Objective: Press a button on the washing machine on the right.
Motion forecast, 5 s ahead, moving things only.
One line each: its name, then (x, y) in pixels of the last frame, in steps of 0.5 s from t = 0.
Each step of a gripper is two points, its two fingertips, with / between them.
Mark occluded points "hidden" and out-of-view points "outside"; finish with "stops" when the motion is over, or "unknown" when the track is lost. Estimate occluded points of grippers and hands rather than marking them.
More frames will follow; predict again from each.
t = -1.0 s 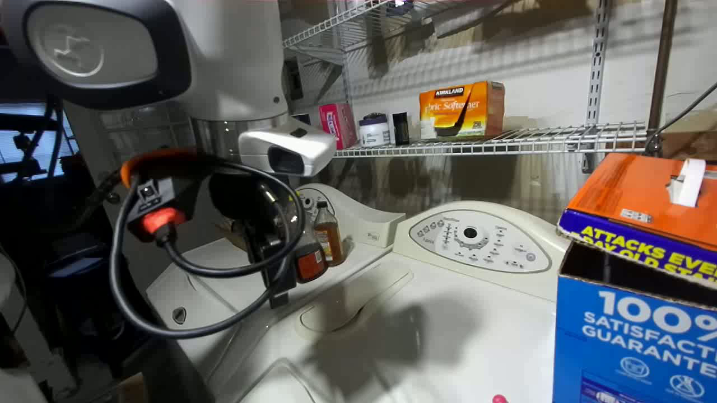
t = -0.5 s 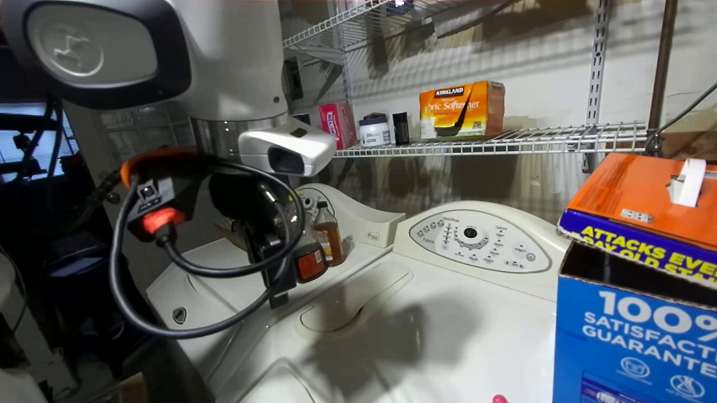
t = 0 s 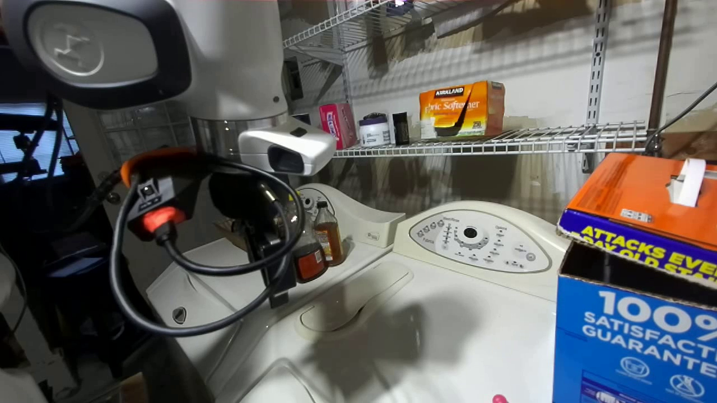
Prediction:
gripper: (279, 304)/(259, 263) (318, 273)/(289, 249) (385, 258)/(350, 243) (432, 243)/(400, 235) (446, 240)/(432, 236) (447, 248)/(447, 247) (448, 246)/(448, 246) (448, 247)/(447, 247) (457, 247)/(456, 247) (465, 248)/(465, 248) (471, 250)/(470, 250)

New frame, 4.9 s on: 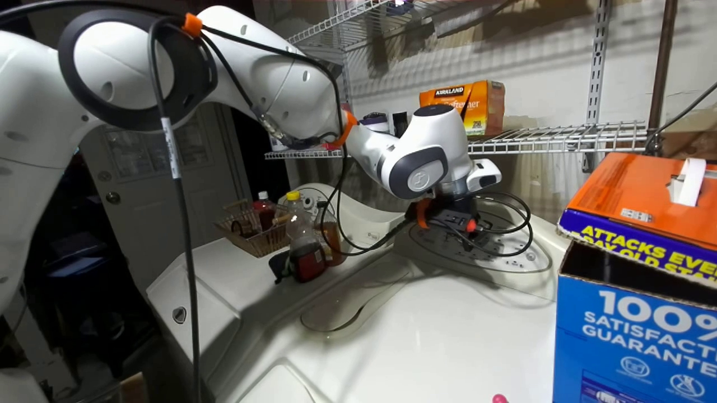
gripper: (470, 250)/(469, 250) (475, 251)/(475, 251) (479, 252)/(479, 252) (479, 252)/(479, 252) (481, 252)/(481, 252) (479, 251)/(478, 251) (478, 251)/(478, 251) (478, 251)/(478, 251) (474, 252)/(473, 251) (456, 254)/(437, 249) (424, 231)/(387, 224)

